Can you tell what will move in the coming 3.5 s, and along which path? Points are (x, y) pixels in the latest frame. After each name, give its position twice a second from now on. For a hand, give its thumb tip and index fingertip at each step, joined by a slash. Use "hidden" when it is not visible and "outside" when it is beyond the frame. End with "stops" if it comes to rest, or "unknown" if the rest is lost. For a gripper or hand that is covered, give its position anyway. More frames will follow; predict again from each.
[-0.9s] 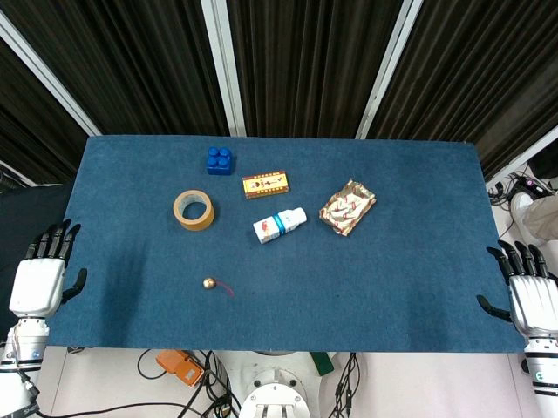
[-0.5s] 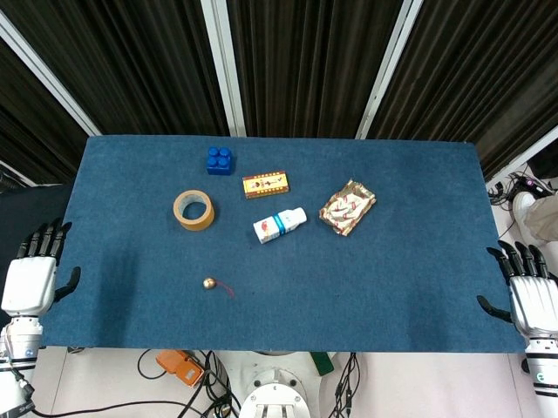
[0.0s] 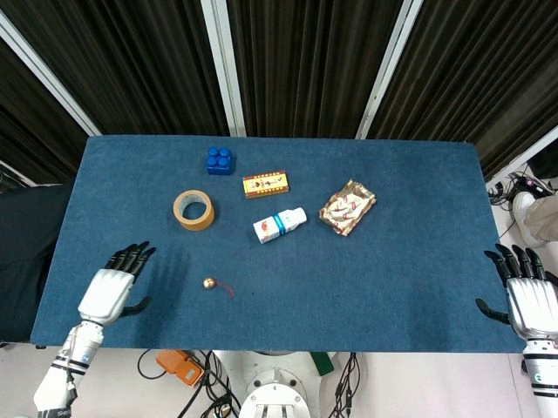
small gold bell with red string: (213, 285) (213, 285) (213, 285) (213, 285) (213, 286) (213, 286) (211, 275) (201, 256)
left robot hand: (149, 298)/(155, 248) (187, 296)/(196, 265) (194, 294)/(204, 268) (202, 295)/(212, 275) (205, 291)/(211, 277) (208, 291)/(213, 278) (206, 280)/(211, 268) (194, 262)/(201, 247)

